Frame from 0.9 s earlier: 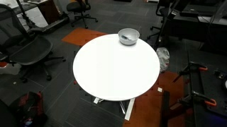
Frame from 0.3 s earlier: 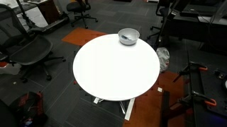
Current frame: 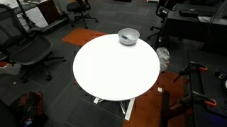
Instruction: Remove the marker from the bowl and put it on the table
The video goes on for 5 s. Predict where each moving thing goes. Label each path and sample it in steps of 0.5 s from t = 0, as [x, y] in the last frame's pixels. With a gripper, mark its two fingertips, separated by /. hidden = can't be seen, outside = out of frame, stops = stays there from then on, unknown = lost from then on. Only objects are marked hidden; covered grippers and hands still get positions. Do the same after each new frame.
teal marker: [127, 38] [127, 38] [127, 38] [127, 38] [127, 38] [127, 38] [127, 38] [128, 38] [129, 31] [132, 29] [134, 39]
gripper: [165, 7]/[161, 16] [151, 9]/[145, 16] [138, 19]/[132, 25] [135, 26]/[129, 31] [133, 30]/[127, 36] [132, 33]/[126, 38] [129, 36]/[125, 39] [127, 38]/[126, 39] [126, 29]/[125, 31] [128, 26]/[126, 27] [129, 37]/[128, 39]

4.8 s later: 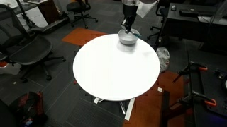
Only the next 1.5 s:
teal marker: [133, 33] [136, 47] [133, 54] [130, 60]
gripper: [128, 31]/[127, 33] [131, 45]/[130, 47] [128, 56]/[127, 57] [126, 60]/[126, 62]

